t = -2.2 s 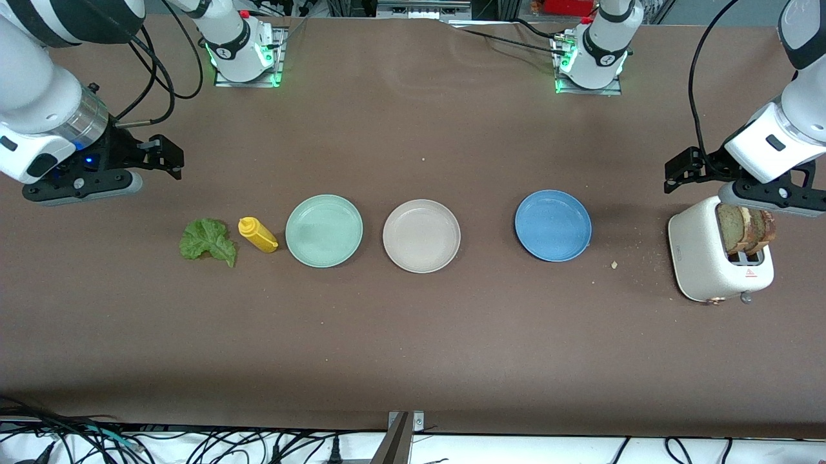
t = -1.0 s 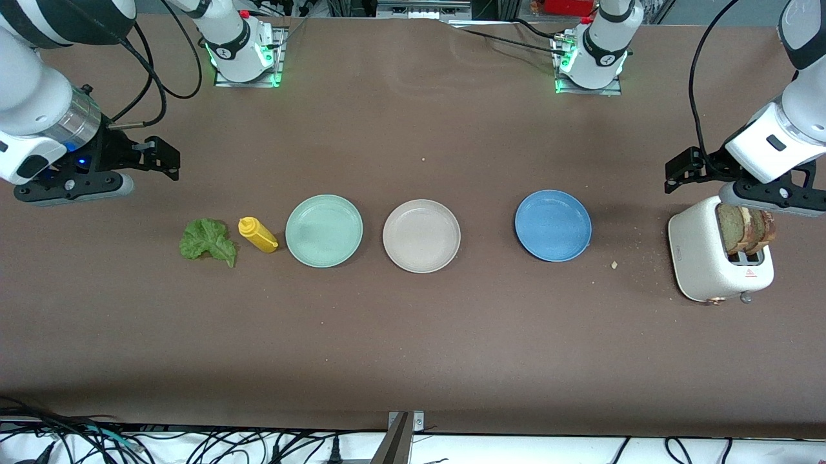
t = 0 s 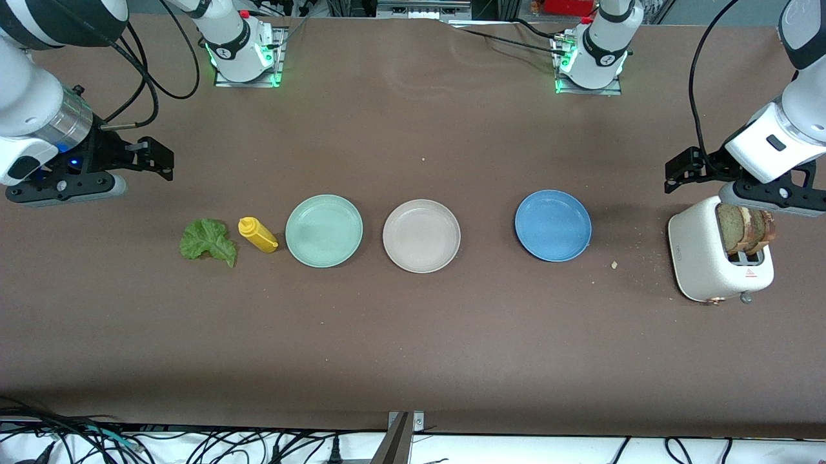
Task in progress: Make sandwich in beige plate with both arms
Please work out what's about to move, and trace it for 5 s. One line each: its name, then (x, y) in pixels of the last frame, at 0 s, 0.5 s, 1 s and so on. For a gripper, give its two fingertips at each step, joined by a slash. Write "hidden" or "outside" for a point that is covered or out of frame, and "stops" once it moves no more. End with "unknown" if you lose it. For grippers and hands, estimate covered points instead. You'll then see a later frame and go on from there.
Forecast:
robot's left gripper: (668, 188)/(719, 197) (668, 188)/(720, 197) (669, 188)/(721, 197) (669, 188)/(721, 197) (668, 187)/(720, 196) (668, 187)/(720, 196) (669, 187)/(720, 196) (669, 187)/(720, 195) (669, 187)/(720, 195) (671, 197)/(720, 203) (718, 219)/(767, 219)

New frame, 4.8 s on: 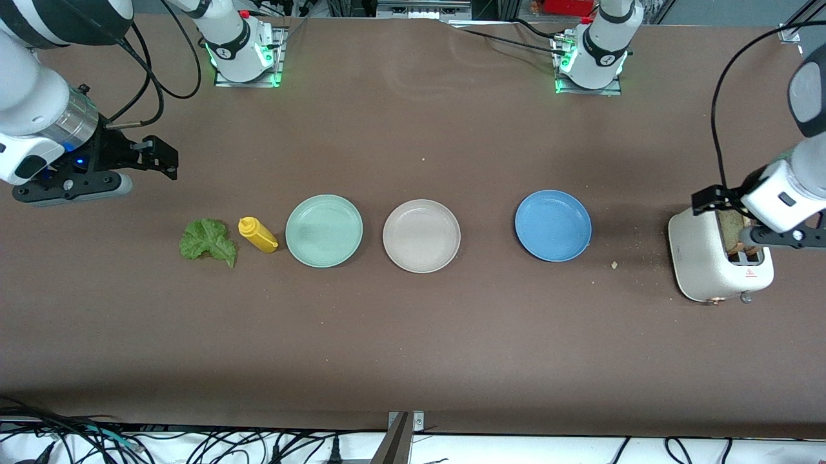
bread slice: (729, 232) (729, 232) (729, 232) (729, 232) (729, 230) (732, 228) (729, 223) (657, 216) (550, 210) (479, 235) (429, 239)
robot's left gripper: (696, 210)/(747, 213) (728, 228)/(774, 226) (717, 227)/(760, 227) (717, 221)/(750, 220) (731, 221)/(736, 220) (737, 220)/(741, 220) (750, 211)/(754, 211) (670, 202)/(674, 203) (565, 193)/(568, 194) (492, 229)/(494, 229) (429, 233)/(431, 233)

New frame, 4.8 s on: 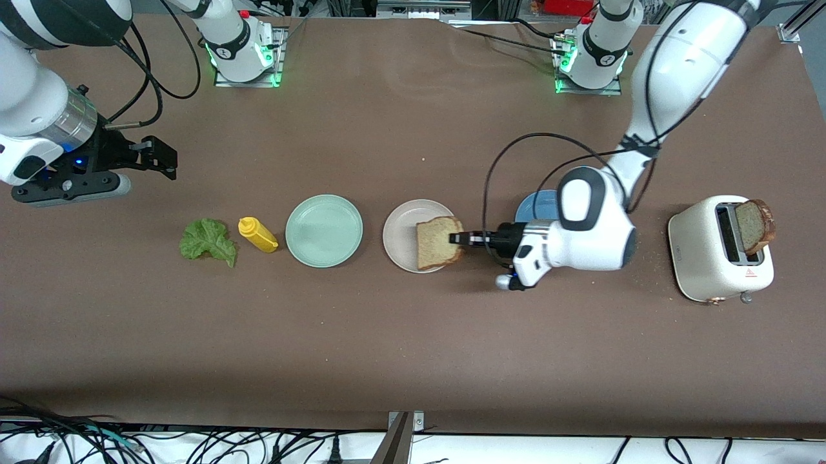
bread slice: (439, 242) (415, 233) (420, 233) (432, 237) stops
robot's left gripper: (450, 237)/(452, 237) (424, 227)/(426, 228) (427, 227)/(435, 229) (437, 233)/(458, 239) (450, 231)/(474, 242) (487, 232)/(520, 246) (560, 223)/(601, 236) (633, 193)/(685, 197) (638, 173)/(691, 176) (631, 180)/(681, 183) (632, 183)/(683, 186)
robot's right gripper: (117, 182)/(171, 175) (117, 182)/(171, 175) (117, 182)/(171, 175) (117, 182)/(171, 175) (117, 182)/(171, 175) (115, 182)/(169, 176) (112, 182)/(164, 177) (97, 182)/(148, 178) (93, 175)/(144, 172) (98, 180)/(149, 175) (124, 195)/(172, 181)

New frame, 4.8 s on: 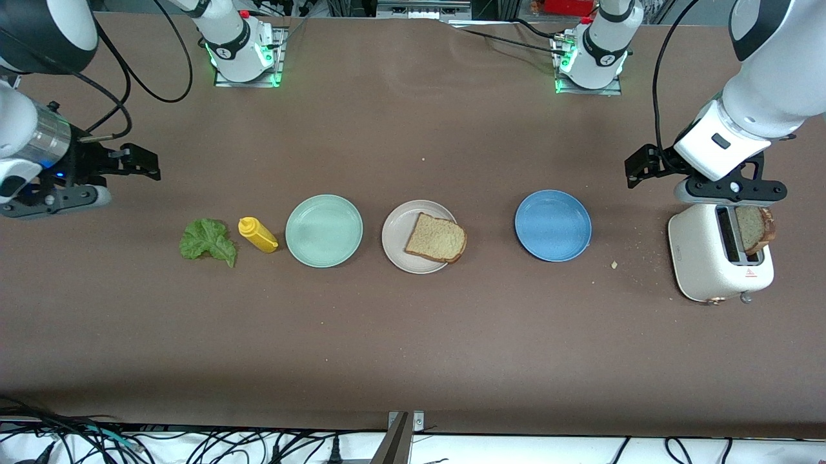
yellow mustard bottle: (258, 235) (258, 235) (258, 235) (258, 235) (258, 235) (258, 235) (258, 235) (258, 235) (250, 240) (269, 241) (304, 233)
robot's right gripper: (106, 183)/(155, 175) (174, 218)/(212, 194) (188, 239)/(207, 203) (212, 260)/(217, 223) (226, 260)/(224, 224) (242, 253)/(238, 220) (248, 256)/(246, 223) (265, 258)/(263, 226) (256, 257)/(256, 242) (260, 242)/(261, 232) (284, 238)/(286, 229)

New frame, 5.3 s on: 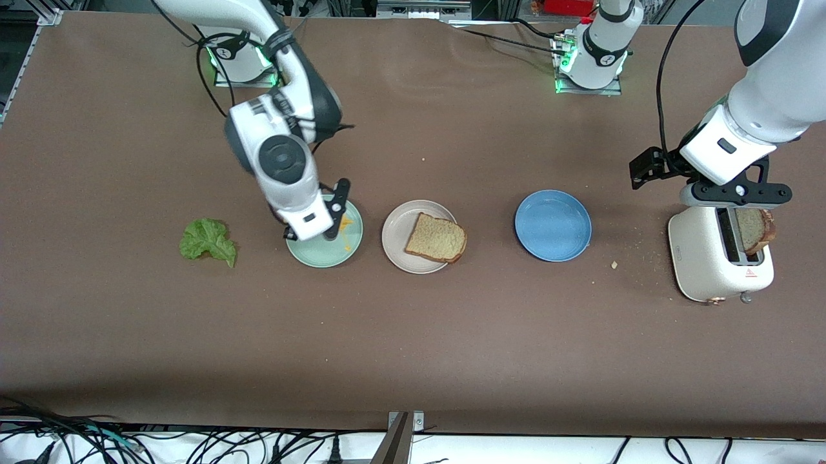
yellow mustard bottle: (320, 223) (335, 204) (361, 197) (368, 203) (371, 212) (373, 221) (365, 228) (334, 231) (323, 222) (301, 224) (273, 230)
robot's right gripper: (300, 224)/(303, 215) (322, 208)/(325, 200) (341, 199)/(343, 191) (350, 215)/(352, 208) (351, 223)/(352, 216) (354, 222)/(355, 215) (347, 228)/(349, 221) (319, 239)/(322, 230) (304, 228)/(306, 218) (277, 228)/(278, 218) (265, 232)/(264, 223)

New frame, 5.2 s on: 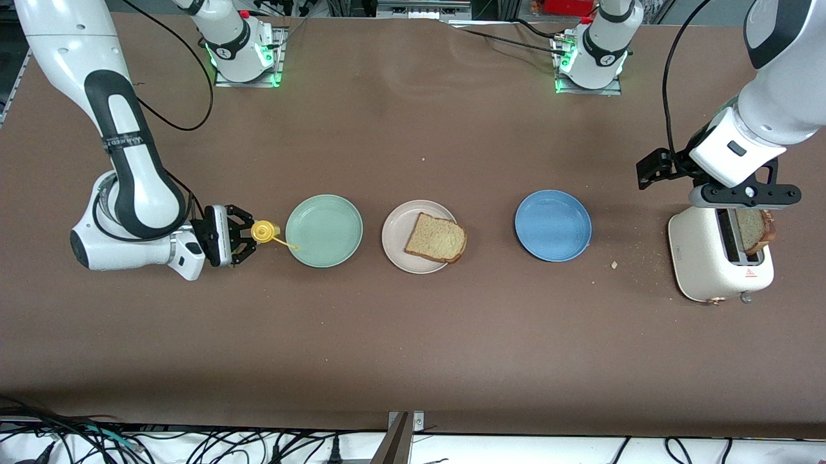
robot's right gripper: (267, 235)/(266, 226) (266, 239)/(265, 230) (268, 244)/(267, 235) (268, 253)/(264, 231) (237, 270)/(232, 237) (195, 268)/(194, 235) (202, 264)/(202, 235) (198, 244)/(197, 239) (202, 252)/(202, 239) (200, 264)/(201, 231) (206, 260)/(205, 239)

